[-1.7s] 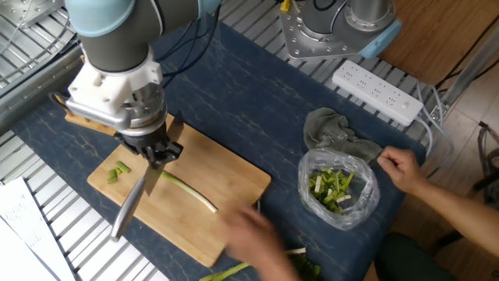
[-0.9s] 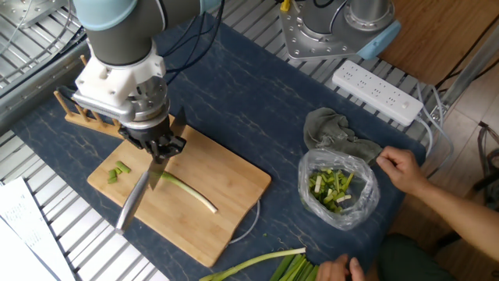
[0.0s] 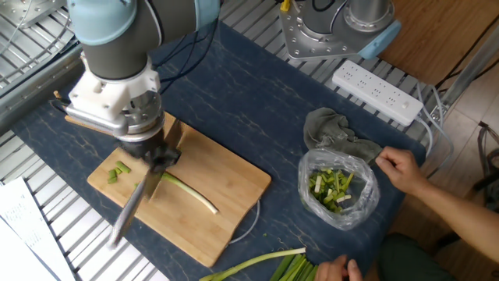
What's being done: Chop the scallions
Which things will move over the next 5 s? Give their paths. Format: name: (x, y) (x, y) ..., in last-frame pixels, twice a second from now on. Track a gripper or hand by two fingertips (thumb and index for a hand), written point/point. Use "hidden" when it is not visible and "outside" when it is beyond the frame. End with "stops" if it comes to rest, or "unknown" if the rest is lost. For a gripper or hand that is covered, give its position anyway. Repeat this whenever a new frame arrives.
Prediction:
steel kitchen knife: (147, 182) (149, 179) (154, 175) (160, 173) (162, 173) (156, 179) (147, 186) (157, 183) (168, 179) (170, 180) (166, 185)
scallion stalk: (186, 187) (186, 187) (186, 187) (186, 187) (186, 188) (188, 192) (192, 196) (192, 196) (192, 196) (192, 196) (188, 200)
gripper: (153, 174)/(152, 174) (150, 170)/(150, 170) (164, 165)/(163, 165) (172, 161)/(172, 160) (173, 162)/(172, 162) (168, 171)/(168, 171) (156, 176)/(155, 175) (165, 174)/(164, 173) (177, 169)/(177, 168) (181, 170)/(181, 169) (179, 175)/(178, 175)

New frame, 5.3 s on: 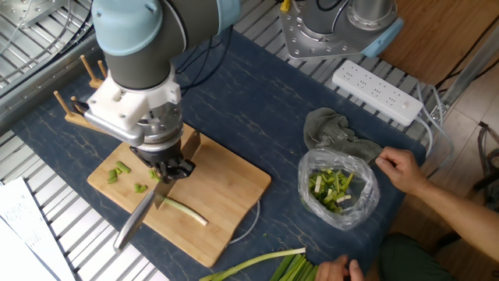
steel kitchen knife: (159, 190) (156, 191) (157, 190) (157, 184) (158, 176) (158, 169) (160, 177) (162, 179) (164, 178) (163, 180) (158, 180)
scallion stalk: (182, 207) (180, 208) (181, 206) (182, 198) (183, 188) (184, 178) (185, 178) (186, 179) (187, 179) stops
hand on the left: (353, 261)/(345, 256) (283, 238)/(261, 245) (207, 218)/(198, 218) (208, 211)/(198, 211) (208, 202)/(198, 203) (209, 193)/(197, 194) (215, 192)/(201, 196) (252, 213)/(236, 216) (347, 265)/(336, 265) (350, 269)/(338, 266) (349, 269)/(337, 266)
gripper: (171, 179)/(170, 179) (165, 180)/(164, 180) (168, 182)/(167, 182) (167, 176)/(166, 176) (163, 160)/(162, 160) (169, 158)/(168, 158) (169, 166)/(168, 166) (172, 169)/(171, 169) (174, 168)/(173, 167) (171, 172)/(170, 172) (160, 174)/(159, 174)

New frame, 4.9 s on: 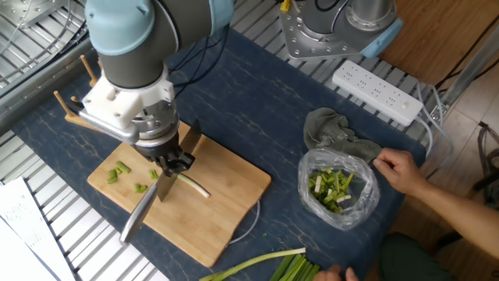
steel kitchen knife: (161, 182) (149, 176) (159, 176) (167, 180) (169, 183) (166, 187) (162, 189) (163, 186) (170, 177) (174, 176) (173, 179)
scallion stalk: (188, 180) (194, 185) stops
gripper: (165, 176)/(164, 176) (157, 165)/(157, 165) (170, 166)/(170, 165) (180, 169)/(179, 169) (180, 173)/(179, 173) (176, 177)/(175, 177) (171, 177)/(170, 177) (168, 176)/(167, 176) (181, 164)/(180, 163) (184, 166)/(184, 165) (183, 170)/(182, 170)

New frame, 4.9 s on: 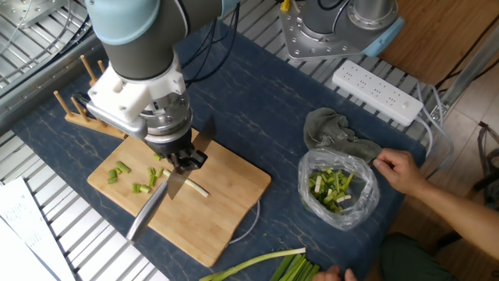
steel kitchen knife: (173, 179) (174, 182) (175, 185) (174, 189) (171, 193) (168, 197) (165, 189) (172, 180) (172, 189) (171, 197) (170, 199)
gripper: (183, 170)/(182, 169) (185, 173)/(184, 172) (185, 176)/(185, 175) (184, 181)/(183, 180) (179, 187)/(179, 186) (176, 191)/(175, 190) (175, 184)/(175, 183) (182, 168)/(181, 167) (183, 178)/(183, 178) (181, 188)/(181, 188) (181, 191)/(180, 190)

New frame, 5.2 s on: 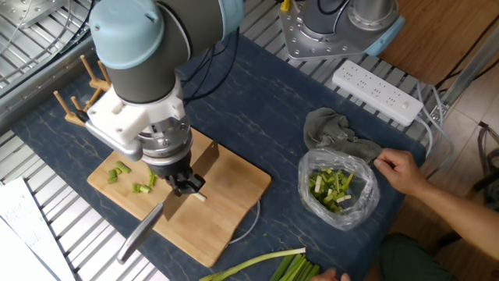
steel kitchen knife: (171, 200) (171, 202) (172, 203) (156, 195) (170, 193) (177, 199) (178, 203) (177, 205) (176, 207) (157, 187) (123, 149)
gripper: (181, 192)/(180, 191) (182, 193)/(182, 193) (177, 199)/(176, 199) (167, 179)/(166, 179) (183, 183)/(183, 183) (188, 191)/(187, 190) (189, 195)/(188, 195) (188, 197)/(187, 196) (183, 204)/(182, 203) (167, 176)/(166, 176) (137, 141)/(136, 141)

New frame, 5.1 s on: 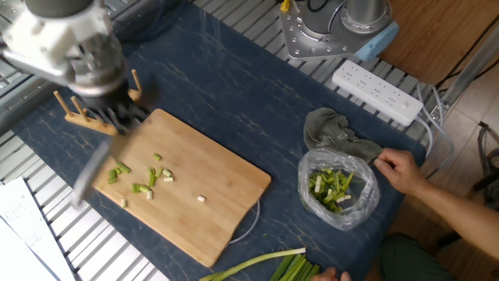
steel kitchen knife: (116, 142) (86, 106) (90, 94) (99, 97) (102, 104) (105, 113) (109, 119) (115, 124) (116, 125) (110, 123) (102, 120)
hand on the left: (345, 272)/(334, 269) (345, 272)/(334, 269) (345, 272)/(334, 269) (345, 272)/(334, 269) (345, 272)/(333, 268) (345, 271)/(333, 267) (346, 268)/(333, 266) (346, 261)/(334, 262) (330, 239)/(319, 242) (313, 219)/(301, 221) (320, 228)/(308, 229)
gripper: (129, 133)/(129, 133) (93, 88)/(92, 88) (99, 82)/(98, 81) (109, 87)/(108, 87) (114, 97)/(114, 96) (115, 106)/(115, 106) (126, 114)/(106, 108) (128, 116)/(106, 111) (132, 117)/(109, 113) (132, 115)/(108, 111) (129, 104)/(103, 100)

